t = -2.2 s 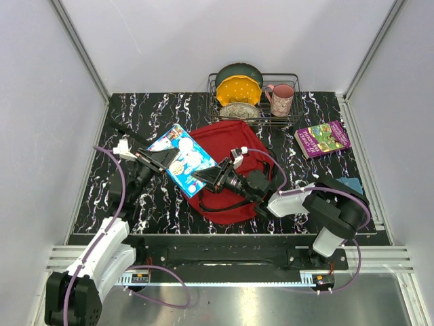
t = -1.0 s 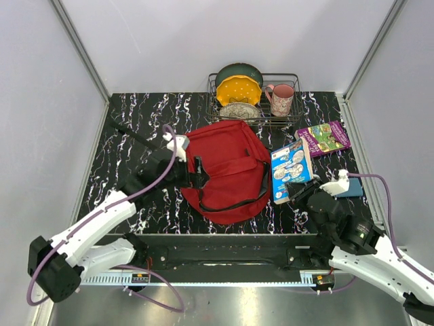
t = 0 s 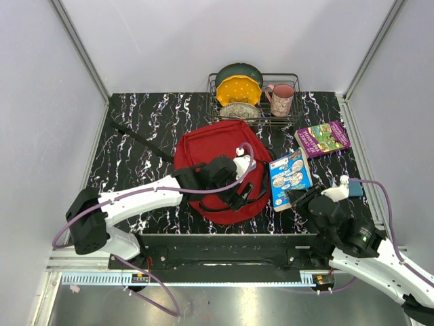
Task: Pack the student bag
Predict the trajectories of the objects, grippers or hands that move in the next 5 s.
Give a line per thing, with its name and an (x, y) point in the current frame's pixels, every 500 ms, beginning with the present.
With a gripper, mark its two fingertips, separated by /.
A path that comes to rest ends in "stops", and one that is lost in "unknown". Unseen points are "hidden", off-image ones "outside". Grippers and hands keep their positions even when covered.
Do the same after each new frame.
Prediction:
blue book: (290, 179) (290, 180) (290, 181) (286, 184) (270, 189) (255, 194) (242, 197) (235, 189) (226, 175) (219, 170) (220, 176)
robot's left gripper: (232, 188)/(245, 203) (232, 192)/(242, 202) (231, 191)/(242, 200) (233, 189)/(233, 189) (220, 161)/(220, 161) (220, 158)/(220, 158) (220, 160)/(220, 160) (222, 161)/(222, 161) (222, 162)/(222, 162) (221, 163)/(221, 163) (219, 164)/(219, 164)
robot's right gripper: (288, 191)/(291, 194) (287, 192)/(290, 195) (287, 193)/(290, 196) (289, 195)/(292, 198) (288, 195)/(291, 198) (262, 201)/(263, 204) (244, 210)/(246, 213) (237, 194)/(238, 197) (221, 174)/(222, 177) (209, 170)/(212, 175) (215, 174)/(221, 184)

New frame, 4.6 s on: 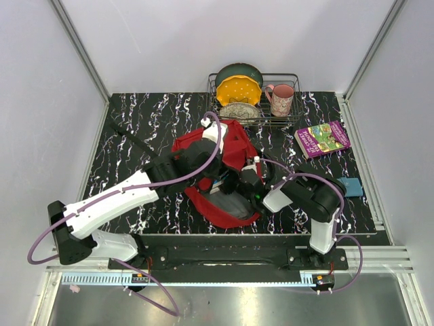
robot's left gripper: (220, 163)/(220, 163) (219, 164)/(219, 164) (220, 164)/(220, 164) (219, 165)/(219, 165) (219, 165)/(219, 165) (212, 168)/(212, 168) (209, 173)/(210, 173) (196, 177)/(218, 185) (187, 177)/(210, 183) (187, 175)/(210, 181) (188, 172)/(210, 177)
robot's right gripper: (209, 170)/(213, 178) (218, 176)/(224, 186) (210, 168)/(217, 179) (224, 185)/(229, 191) (214, 178)/(215, 180) (215, 173)/(221, 181) (246, 178)/(253, 186) (276, 176)/(293, 190) (321, 150)/(335, 169) (333, 119)/(346, 136) (333, 119)/(349, 132)

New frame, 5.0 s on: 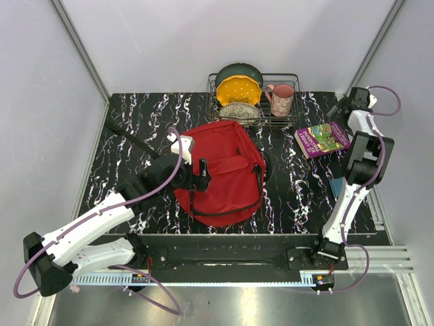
purple book: (323, 139) (319, 140) (313, 142) (304, 143) (298, 149) (297, 164) (296, 170) stops
robot's left gripper: (187, 172)/(210, 177) (190, 172)/(212, 177) (209, 164)/(230, 170) (239, 151)/(258, 156) (238, 162)/(257, 166) (244, 156)/(262, 161) (272, 147)/(287, 155) (269, 166)/(287, 170) (280, 187)/(298, 188) (282, 193)/(300, 191) (286, 190)/(304, 187)
robot's right gripper: (333, 119)/(349, 131) (332, 125)/(347, 137) (323, 141)/(336, 152) (318, 152)/(322, 156) (314, 161)/(314, 161) (308, 183)/(308, 183) (303, 181)/(310, 193) (315, 156)/(327, 171) (308, 155)/(319, 169) (306, 153)/(317, 167) (302, 155)/(311, 169)

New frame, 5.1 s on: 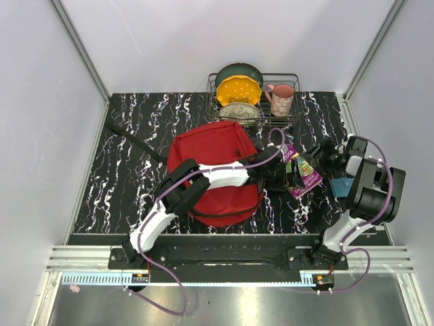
purple book: (297, 171) (294, 173) (294, 173) (289, 176) (289, 177) (290, 174) (285, 160) (276, 154) (254, 154) (233, 154) (218, 149)
robot's left gripper: (285, 189)/(303, 187) (277, 185)/(296, 182) (275, 185)/(295, 183) (270, 183)/(290, 184) (271, 180)/(290, 182) (267, 157)/(287, 161) (250, 152)/(266, 152) (266, 145)/(276, 145) (266, 146)/(268, 146) (225, 144)/(228, 143) (206, 142)/(209, 140)
robot's right gripper: (302, 156)/(311, 170) (301, 162)/(309, 174) (303, 170)/(307, 176) (299, 178)/(303, 184) (296, 180)/(298, 183) (300, 175)/(301, 176) (294, 161)/(295, 162) (288, 161)/(288, 162) (285, 165)/(285, 167) (287, 160)/(295, 170) (270, 171)/(273, 181)

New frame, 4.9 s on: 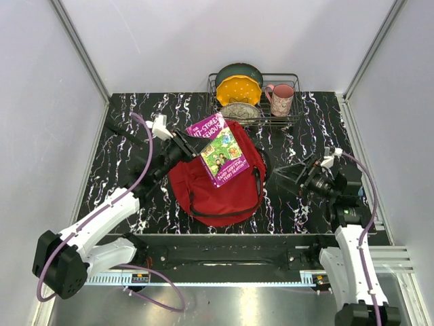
purple book: (218, 149) (217, 149) (217, 148) (216, 148) (221, 149) (222, 151) (215, 154) (212, 153) (212, 151) (216, 151) (237, 150)
robot's left gripper: (207, 140)/(209, 139) (205, 139)/(208, 137) (206, 138)/(208, 136) (206, 141)/(208, 139) (207, 144)/(211, 137) (211, 140)/(213, 138) (205, 144)/(207, 142) (203, 142)/(204, 140) (202, 141)/(203, 139) (203, 142)/(204, 139) (207, 142)/(222, 139)
robot's right gripper: (275, 170)/(278, 181) (244, 174)/(249, 184) (229, 167)/(232, 175) (228, 159)/(229, 164) (231, 162)/(231, 163) (230, 162)/(231, 163) (228, 162)/(233, 166) (222, 166)/(223, 171) (219, 163)/(219, 166) (224, 162)/(224, 163) (245, 160)/(246, 161)

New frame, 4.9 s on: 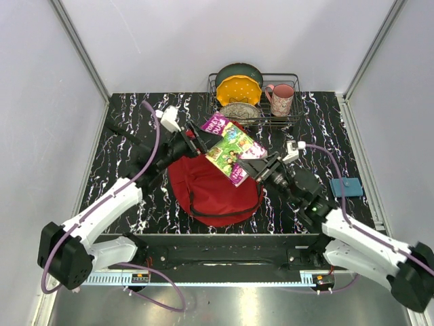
purple book: (232, 149) (270, 161) (302, 172) (301, 175) (298, 177) (296, 179) (297, 183) (289, 187) (267, 191) (253, 194) (251, 203)
robot's left gripper: (208, 141)/(221, 137) (218, 187)/(236, 200) (228, 198)/(242, 220) (227, 199)/(238, 216) (231, 200)/(231, 201) (232, 196)/(235, 200) (232, 194)/(232, 194) (219, 161)/(219, 161) (220, 161)/(220, 161) (222, 160)/(222, 160) (220, 155)/(220, 155)
robot's right gripper: (239, 160)/(240, 161) (289, 176)/(293, 178) (302, 182)/(305, 185) (303, 184)/(306, 187) (299, 187)/(302, 190) (297, 189)/(300, 192) (298, 191)/(301, 194) (295, 197)/(298, 200) (277, 201)/(279, 203) (261, 202)/(262, 204) (261, 210)/(263, 213)

